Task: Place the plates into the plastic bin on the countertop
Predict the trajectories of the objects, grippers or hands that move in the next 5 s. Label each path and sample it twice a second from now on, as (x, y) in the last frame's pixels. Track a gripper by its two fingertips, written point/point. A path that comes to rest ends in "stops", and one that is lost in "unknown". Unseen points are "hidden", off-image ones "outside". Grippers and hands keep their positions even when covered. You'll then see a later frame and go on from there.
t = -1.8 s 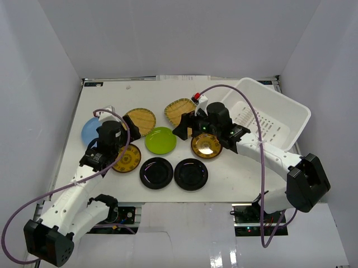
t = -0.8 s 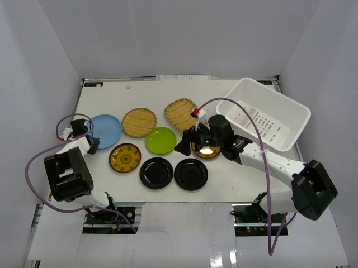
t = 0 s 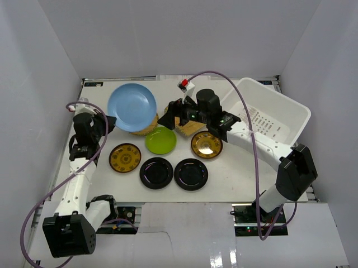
blue plate: (132, 107) (160, 127) (212, 103) (246, 102) (244, 116) (245, 119) stops
round woven bamboo plate: (142, 121) (142, 121) (142, 121) (142, 121) (142, 121) (142, 121) (142, 119) (134, 112) (132, 102) (151, 104) (166, 108)
robot's left gripper: (114, 118)/(114, 118) (144, 132)/(144, 132) (136, 119)/(151, 116) (128, 124)/(142, 117) (119, 129)/(130, 119) (115, 128)/(124, 119) (125, 126)/(129, 122) (117, 121)/(118, 120) (116, 105)/(116, 104) (133, 106)/(133, 106) (144, 114)/(145, 111)
robot's right gripper: (158, 121)/(169, 114) (172, 112)/(175, 111) (235, 83)/(236, 83) (272, 107)/(272, 108) (262, 114)/(266, 116) (251, 103)/(265, 109) (200, 109)/(214, 107) (173, 127)/(187, 122) (165, 118)/(177, 114) (170, 108)/(182, 106) (177, 104)/(177, 104)

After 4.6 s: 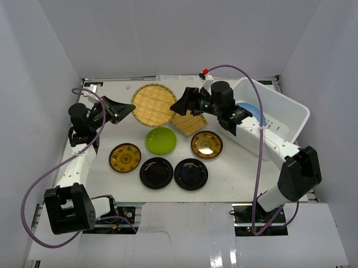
round woven bamboo plate: (154, 105) (167, 109) (223, 89) (251, 107) (249, 119) stops
fan-shaped bamboo plate: (185, 117) (185, 117) (185, 117) (185, 117) (185, 117) (186, 116) (183, 112) (177, 101) (203, 98) (253, 94) (255, 119)
robot's left gripper: (135, 107)/(135, 106) (144, 115)/(145, 111) (140, 117)/(146, 111) (144, 119)/(152, 111) (157, 115)/(165, 107) (168, 114)/(171, 112) (167, 108)/(167, 108) (156, 104)/(157, 104) (159, 111)/(163, 109) (158, 130)/(166, 133) (150, 138)/(162, 139)
robot's right gripper: (170, 108)/(182, 106) (178, 104)/(178, 104) (238, 82)/(239, 82) (268, 107)/(269, 107) (260, 111)/(272, 122) (247, 100)/(260, 108) (210, 110)/(224, 111) (197, 100)/(210, 96) (193, 106)/(193, 106) (280, 92)/(280, 93) (266, 111)/(275, 121)

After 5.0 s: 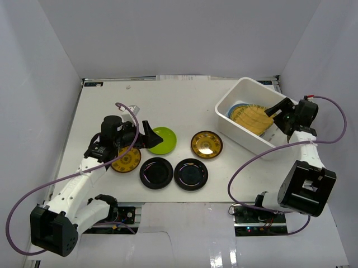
black plate: (191, 174) (191, 174) (191, 174) (191, 175) (191, 149) (245, 96) (261, 106) (260, 123) stops
robot's left gripper: (150, 138)/(162, 139) (145, 146)/(155, 144) (136, 171)/(147, 165) (135, 183)/(146, 176) (140, 182)/(150, 176) (144, 178)/(151, 173) (144, 181)/(152, 175) (146, 177)/(146, 177) (141, 173)/(147, 169) (129, 184)/(140, 176) (143, 176)/(143, 176)
robot's right gripper: (266, 111)/(276, 121) (214, 125)/(223, 125) (208, 176)/(217, 177) (205, 175)/(206, 175) (207, 155)/(207, 155) (259, 93)/(259, 93) (280, 122)/(281, 122) (265, 123)/(275, 132) (213, 127)/(225, 127) (202, 142)/(214, 139) (200, 146)/(211, 142)

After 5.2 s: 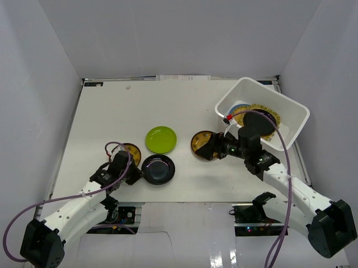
black plate: (158, 169) (170, 165) (175, 148) (263, 94) (262, 119) (260, 119) (262, 120) stops
green plate: (161, 140) (161, 140) (161, 140) (161, 140) (161, 140) (161, 140) (161, 140) (160, 140) (183, 128) (255, 97) (259, 121)
yellow patterned plate: (125, 157) (125, 157) (125, 157) (125, 157) (125, 157) (125, 157) (125, 157) (125, 157) (128, 156) (138, 147) (165, 110)
robot's left gripper: (144, 174)/(144, 174) (154, 166)/(154, 166) (154, 161)/(165, 158) (142, 164)/(155, 157) (129, 174)/(142, 162) (119, 181)/(129, 165) (114, 177)/(124, 161) (114, 178)/(123, 162) (118, 168)/(122, 163) (125, 157)/(125, 157) (147, 114)/(147, 114)
robot's right gripper: (196, 151)/(207, 148) (184, 165)/(194, 162) (187, 149)/(187, 149) (274, 97)/(275, 97) (269, 117)/(277, 124) (208, 107)/(223, 110) (168, 134)/(180, 130) (171, 139)/(177, 138) (175, 122)/(175, 122) (270, 105)/(270, 105) (266, 118)/(278, 128)

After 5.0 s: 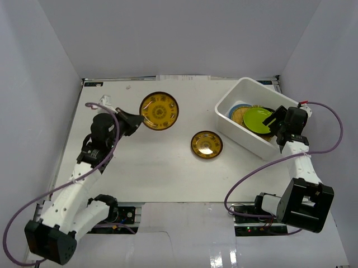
yellow patterned plate: (159, 111) (235, 98) (260, 115) (262, 121) stops
yellow patterned plate: (206, 145) (206, 145) (206, 145) (206, 145) (206, 145) (207, 145) (205, 144) (196, 143) (187, 142) (186, 133) (254, 90)
robot's left gripper: (144, 117)/(144, 117) (219, 95)/(219, 95) (244, 111)/(244, 111) (236, 100)/(253, 100) (172, 113)/(186, 110) (183, 145)/(193, 142) (193, 140)/(193, 140) (173, 140)/(173, 140) (171, 138)/(171, 138) (157, 135)/(169, 134) (136, 142)/(152, 144)
robot's right gripper: (267, 119)/(277, 129) (285, 60)/(298, 68) (268, 76)/(280, 82) (262, 80)/(275, 85) (244, 93)/(254, 95) (216, 110)/(225, 110) (199, 116)/(210, 115) (197, 127)/(212, 123) (195, 137)/(204, 134) (193, 128)/(193, 128) (270, 95)/(270, 95)

